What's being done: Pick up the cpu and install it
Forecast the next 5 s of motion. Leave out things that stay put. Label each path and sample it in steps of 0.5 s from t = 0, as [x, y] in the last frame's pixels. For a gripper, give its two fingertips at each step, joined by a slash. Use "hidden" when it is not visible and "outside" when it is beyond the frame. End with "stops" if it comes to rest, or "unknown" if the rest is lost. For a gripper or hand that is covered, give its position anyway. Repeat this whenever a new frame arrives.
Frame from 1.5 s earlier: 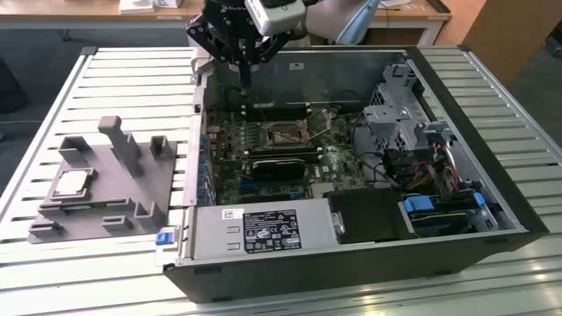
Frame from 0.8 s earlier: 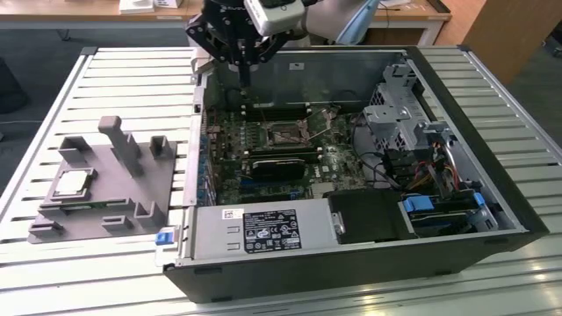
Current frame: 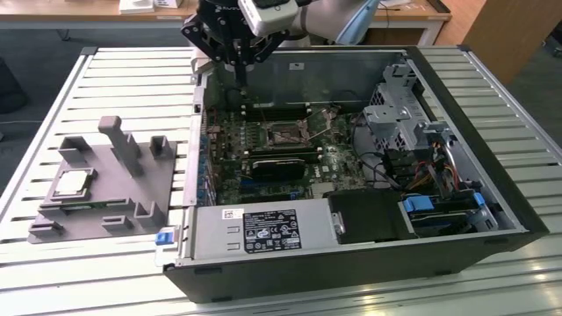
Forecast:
gripper: [244, 105]/[243, 105] [241, 105]/[241, 105] [239, 105]/[238, 105] [236, 105]/[236, 105] [234, 105]/[233, 105] [231, 105]/[231, 105] [229, 105]/[229, 105] [227, 105]/[226, 105] [225, 105]/[224, 105] [222, 105]/[222, 105] [220, 106]/[220, 106]

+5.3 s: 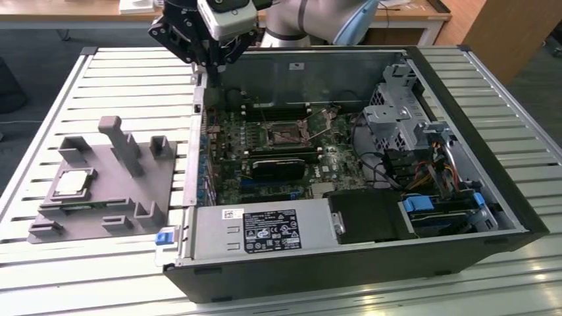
gripper: [218, 106]/[218, 106] [216, 106]/[216, 106] [215, 106]/[214, 106] [213, 106]/[213, 106] [211, 106]/[211, 106] [208, 106]/[207, 106] [202, 107]/[202, 107] [195, 107]/[194, 107] [189, 108]/[188, 108] [182, 108]/[182, 108] [177, 109]/[176, 109]

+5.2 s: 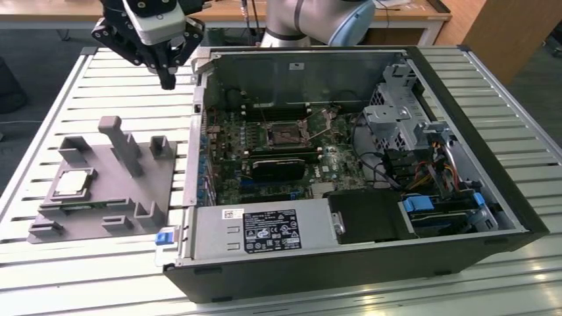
gripper: [175, 109]/[174, 109] [170, 109]/[170, 109] [166, 110]/[166, 110] [162, 110]/[161, 110] [158, 111]/[158, 111] [154, 111]/[153, 111] [149, 112]/[149, 112] [145, 112]/[144, 112] [141, 113]/[140, 113] [138, 113]/[137, 113] [135, 114]/[135, 114]

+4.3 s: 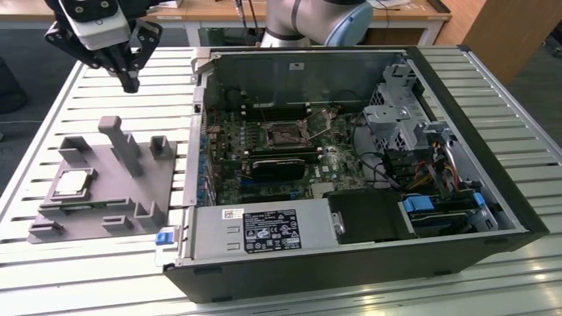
gripper: [139, 113]/[139, 113] [136, 114]/[136, 114] [133, 114]/[132, 114] [129, 115]/[128, 115] [125, 115]/[125, 115] [122, 116]/[122, 116] [119, 116]/[118, 116] [115, 117]/[115, 117] [112, 117]/[112, 117] [109, 118]/[109, 118] [104, 118]/[104, 118]

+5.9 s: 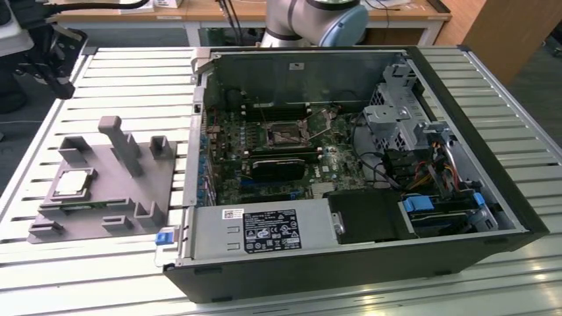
gripper: [78, 121]/[77, 121] [62, 123]/[61, 123] [46, 125]/[45, 125] [29, 127]/[29, 127] [17, 129]/[16, 129] [18, 133]/[18, 133] [20, 140]/[19, 140] [21, 148]/[21, 148] [30, 152]/[26, 152] [40, 155]/[23, 156] [51, 157]/[17, 159]

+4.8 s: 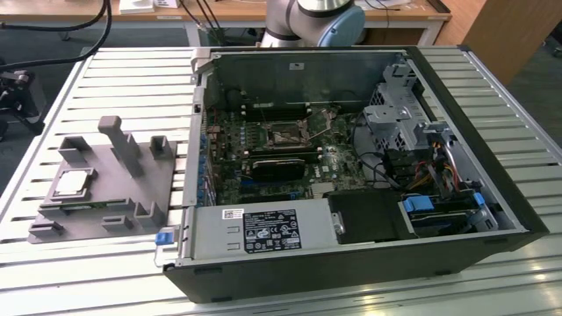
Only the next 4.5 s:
gripper: [46, 157]/[20, 158] [56, 159]/[15, 161] [61, 161]/[13, 164] [66, 164]/[14, 167] [68, 167]/[17, 170] [70, 169]/[20, 172] [73, 172]/[23, 175] [76, 175]/[28, 178] [80, 178]/[32, 181] [83, 181]/[35, 184]

